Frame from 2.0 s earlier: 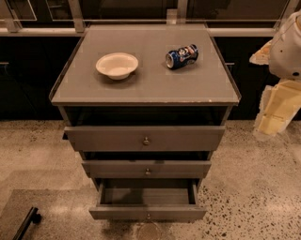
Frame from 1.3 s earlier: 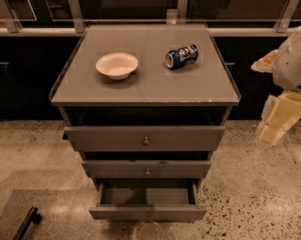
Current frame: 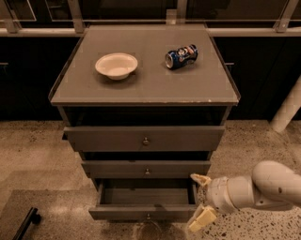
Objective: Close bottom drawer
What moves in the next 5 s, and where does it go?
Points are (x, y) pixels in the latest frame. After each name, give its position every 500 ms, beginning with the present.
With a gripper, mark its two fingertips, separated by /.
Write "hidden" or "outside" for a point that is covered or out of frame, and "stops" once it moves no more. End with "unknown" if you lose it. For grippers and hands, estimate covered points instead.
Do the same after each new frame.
white gripper with yellow fingers: (191, 176)/(190, 230) (185, 187)/(182, 218) (182, 199)/(181, 204) (185, 200)/(185, 204) (188, 206)/(188, 210) (190, 215)/(190, 218) (188, 225)/(188, 228) (188, 223)/(188, 226) (189, 213)/(189, 216) stops

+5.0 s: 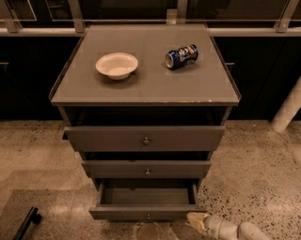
gray drawer with metal knob: (148, 200) (148, 199) (148, 197) (148, 194) (148, 191) (148, 189) stops
white gripper with yellow fingers: (188, 214)/(187, 217) (186, 211)/(185, 214) (185, 207)/(184, 210) (184, 202)/(184, 205) (183, 196)/(183, 199) (183, 191)/(183, 194) (183, 190)/(183, 193) (183, 188)/(182, 190) (182, 184)/(182, 187) (182, 182)/(182, 185) (183, 181)/(183, 183)

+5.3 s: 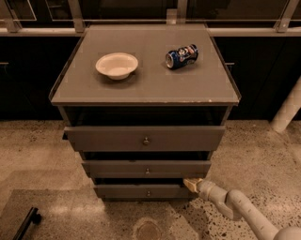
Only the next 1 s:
white gripper with yellow fingers: (184, 180)/(184, 182) (186, 181)/(186, 184) (192, 185)/(191, 187)

